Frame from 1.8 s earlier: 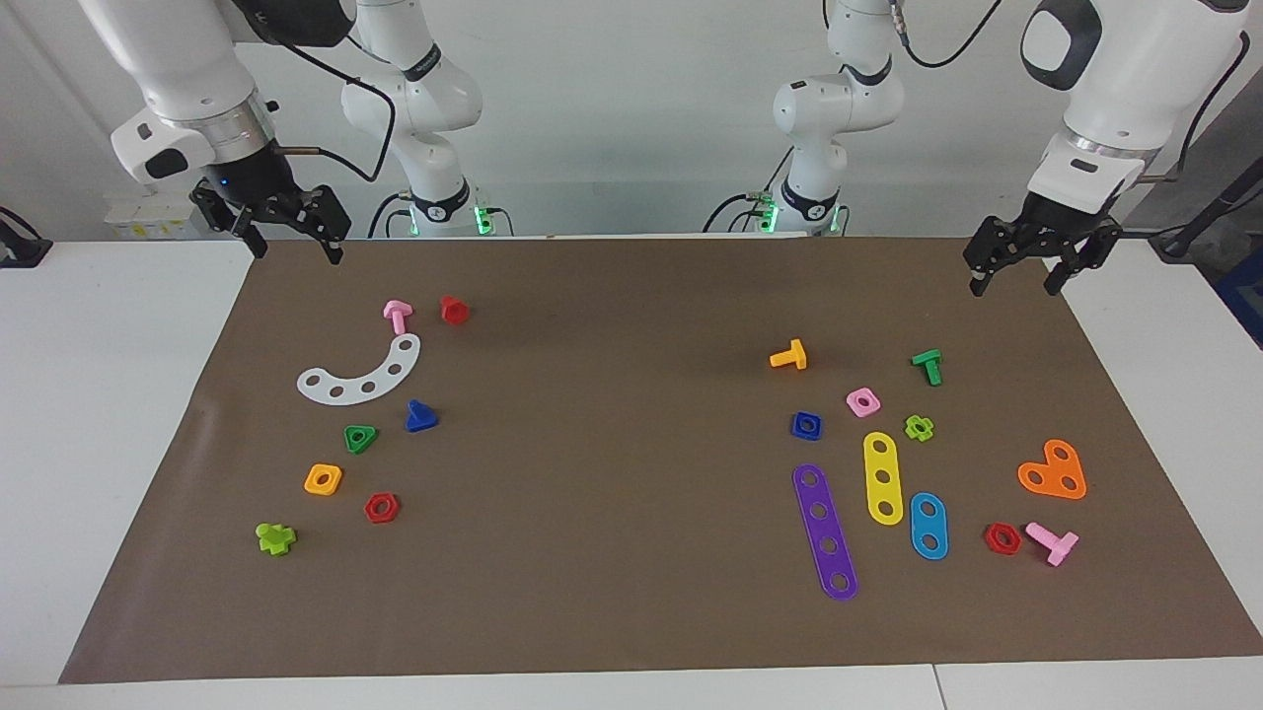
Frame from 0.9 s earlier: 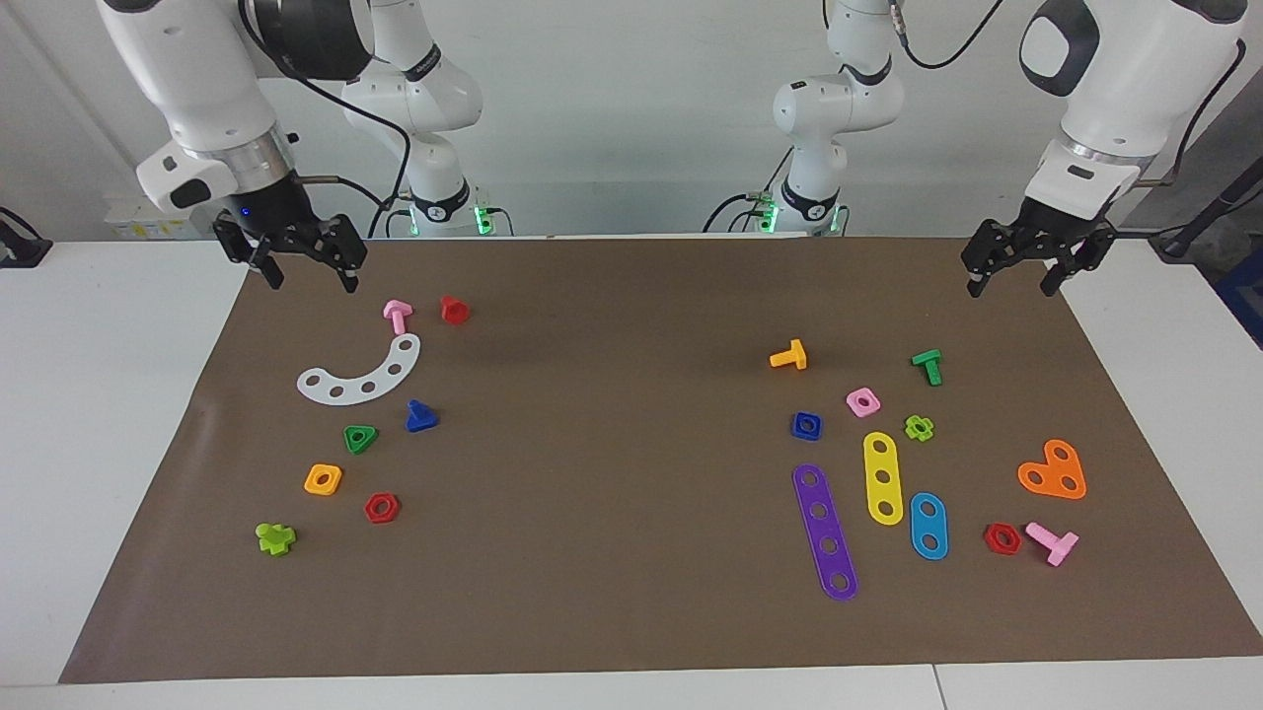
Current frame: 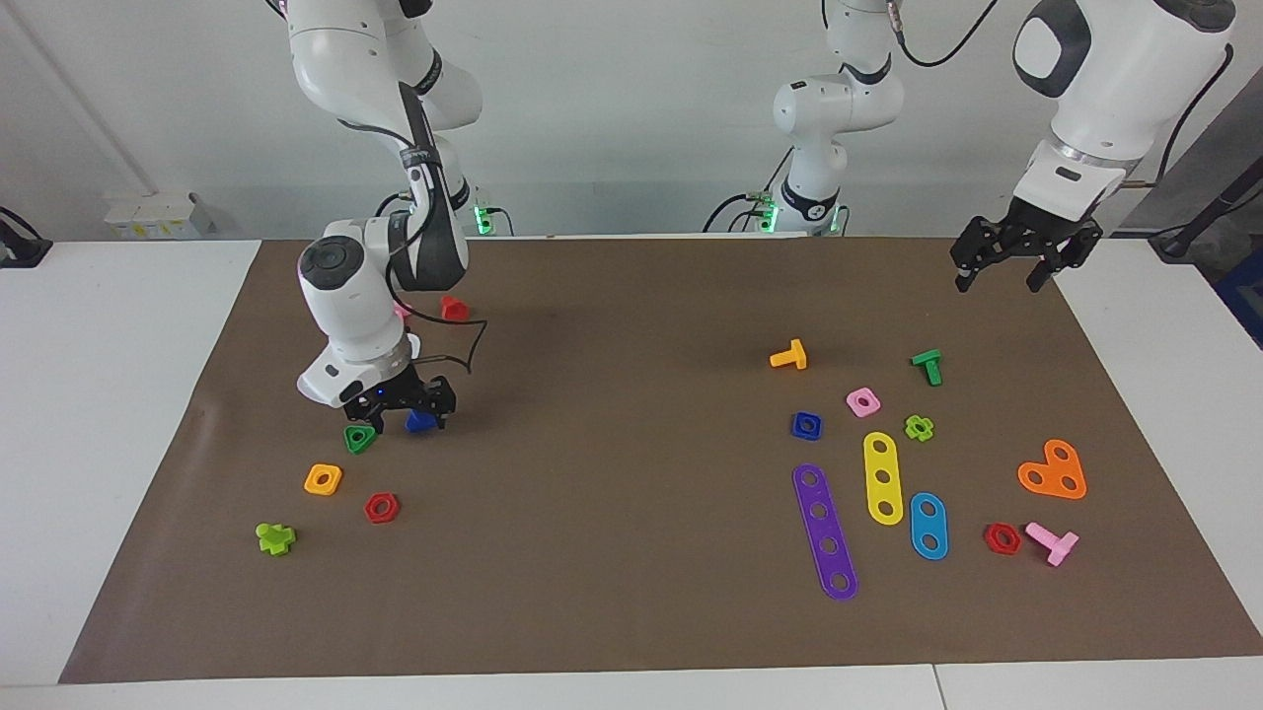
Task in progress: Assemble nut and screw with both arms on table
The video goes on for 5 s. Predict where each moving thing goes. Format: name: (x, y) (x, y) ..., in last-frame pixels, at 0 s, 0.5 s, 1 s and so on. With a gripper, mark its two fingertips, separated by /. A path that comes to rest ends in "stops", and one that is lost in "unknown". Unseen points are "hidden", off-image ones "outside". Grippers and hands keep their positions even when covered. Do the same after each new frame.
blue triangular-head screw: (420, 416) (420, 416) (420, 416) (421, 416) (443, 410) (523, 396) (621, 401) (653, 418) stops
robot's left gripper: (966, 285)/(1033, 285) (962, 284)/(1028, 283) (964, 283)/(1030, 282) (964, 283)/(1030, 282) (964, 282)/(1029, 282) (958, 283)/(1023, 283) (941, 287)/(1006, 287) (930, 313)/(994, 312) (927, 320)/(990, 319) (895, 336)/(957, 335) (852, 387)/(912, 384)
robot's right gripper: (382, 429)/(439, 425) (393, 426)/(439, 420) (403, 419)/(431, 414) (412, 415)/(426, 413) (420, 409)/(432, 408) (518, 387)/(530, 387) (614, 397)/(625, 398) (648, 416)/(659, 416) (647, 425)/(658, 426) (635, 423)/(672, 426) (550, 412)/(608, 420)

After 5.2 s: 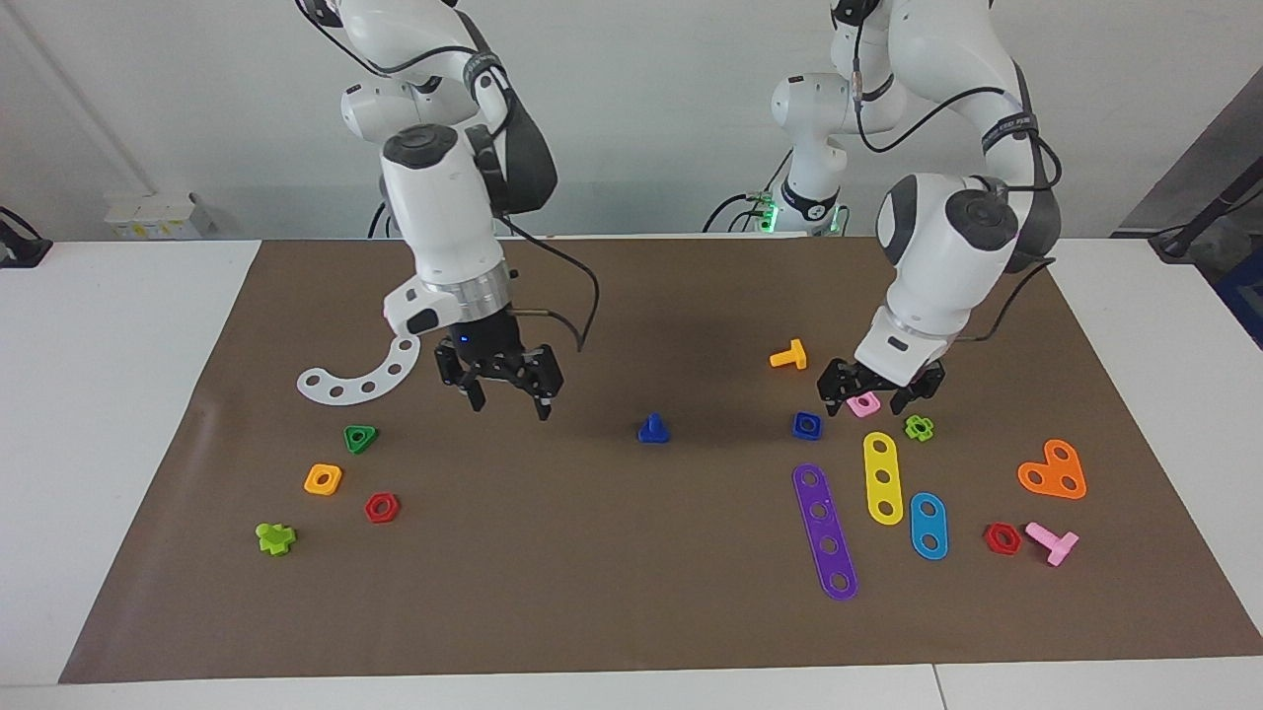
blue square nut: (805, 426) (805, 426) (805, 426) (805, 426) (805, 426) (807, 426) (807, 426) (807, 426) (809, 426) (803, 427) (773, 423)
robot's left gripper: (835, 410)/(894, 408) (811, 444)/(865, 443) (785, 440)/(835, 442) (784, 431)/(834, 439) (787, 424)/(835, 437) (792, 419)/(837, 431) (793, 420)/(831, 430) (792, 420)/(825, 430) (795, 424)/(822, 431) (794, 425)/(820, 431) (760, 424)/(787, 427)
robot's right gripper: (481, 407)/(542, 416) (325, 352)/(390, 362) (271, 274)/(339, 281) (271, 271)/(339, 276) (274, 268)/(343, 272) (264, 258)/(334, 264) stops

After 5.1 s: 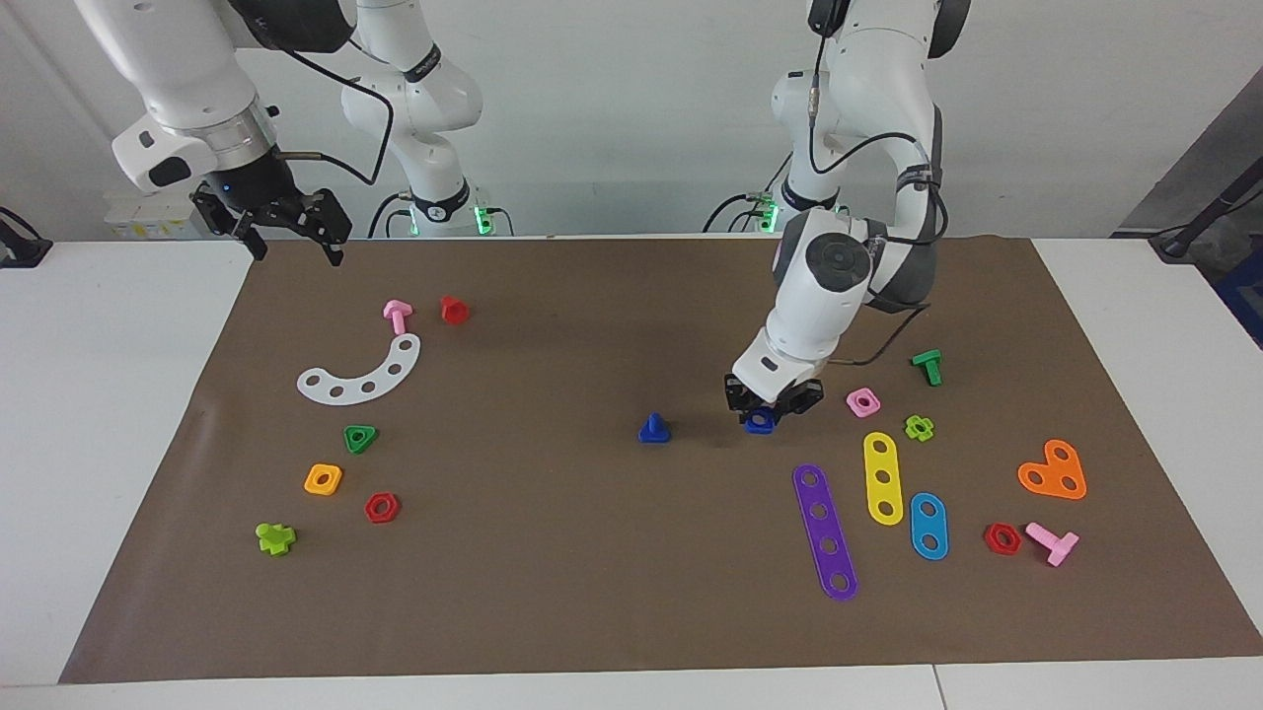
blue square nut: (760, 420) (693, 402) (663, 410) stops
robot's left gripper: (744, 419)/(771, 420) (677, 401)/(705, 400) (646, 408)/(674, 408) stops

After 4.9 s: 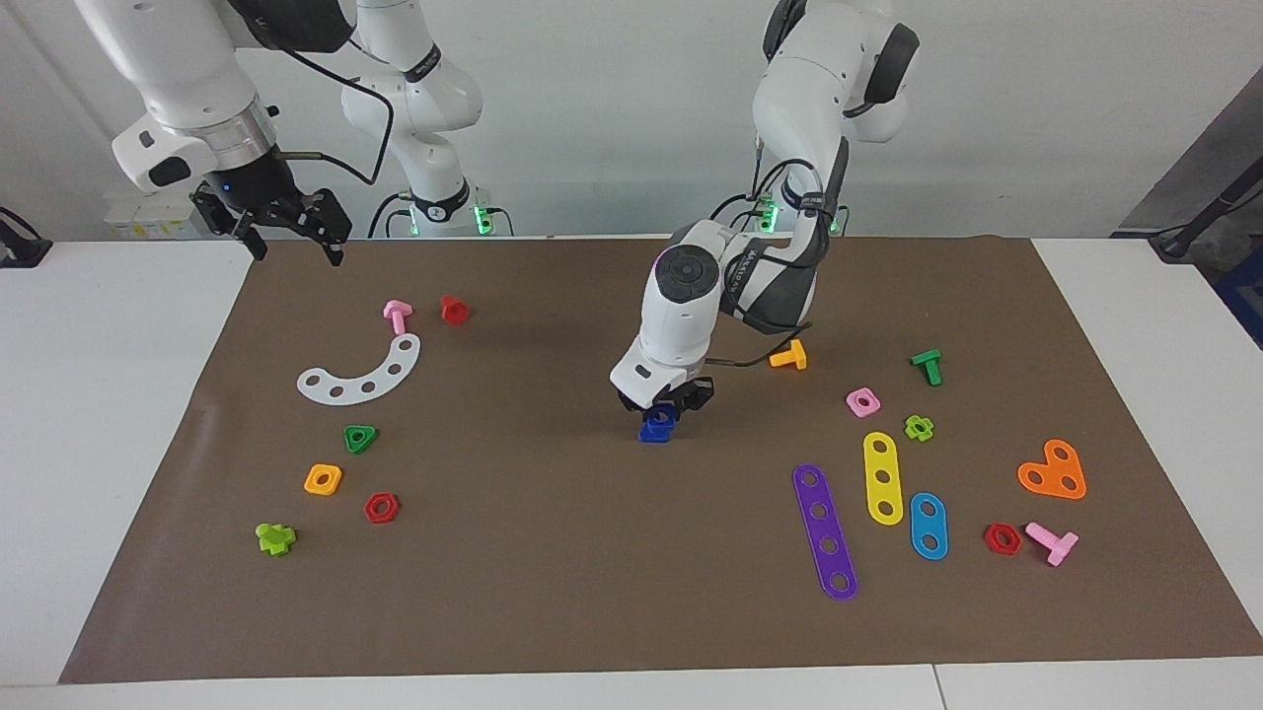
robot's left gripper: (646, 417)/(673, 417) (646, 415)/(673, 414) (641, 418)/(668, 417) (639, 422)/(667, 421) (644, 416)/(671, 415) (641, 421)/(668, 419) (640, 422)/(667, 421) (636, 424)/(671, 423) (643, 416)/(679, 414) (713, 399)/(752, 394) (865, 364)/(907, 362)

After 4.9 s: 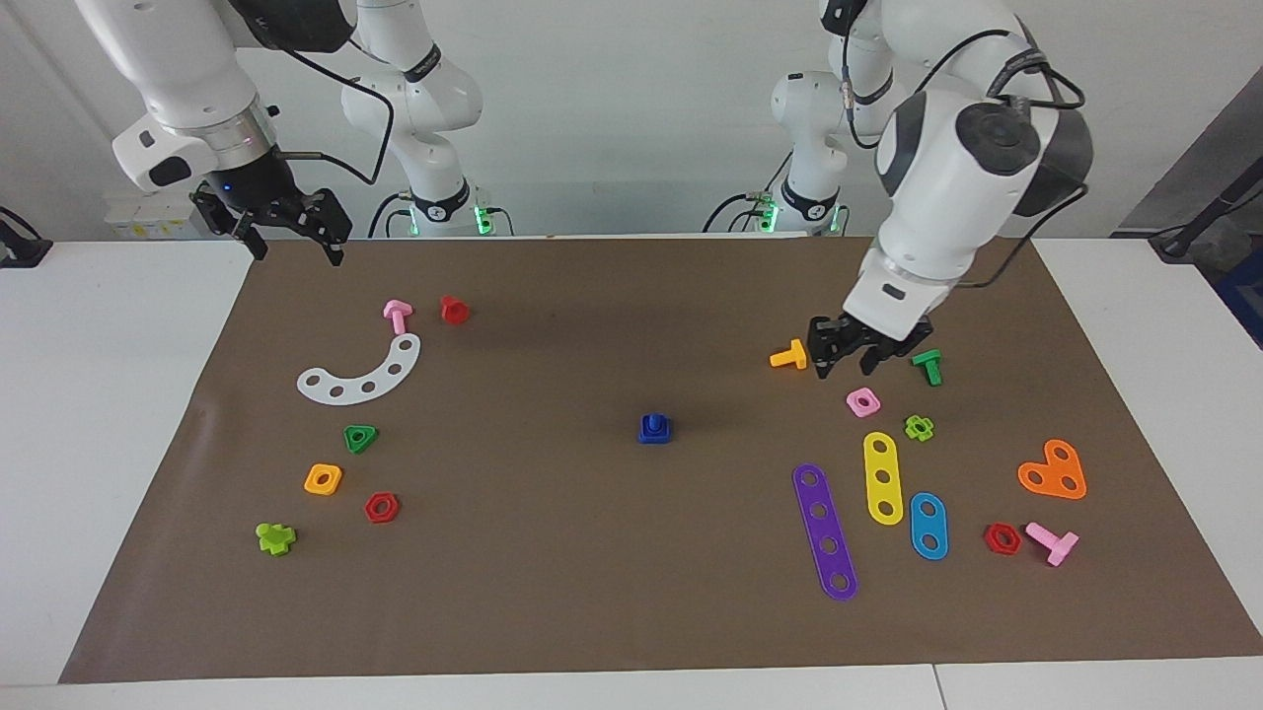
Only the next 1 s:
robot's left gripper: (822, 372)/(863, 369) (940, 328)/(998, 327) (946, 292)/(1014, 291)

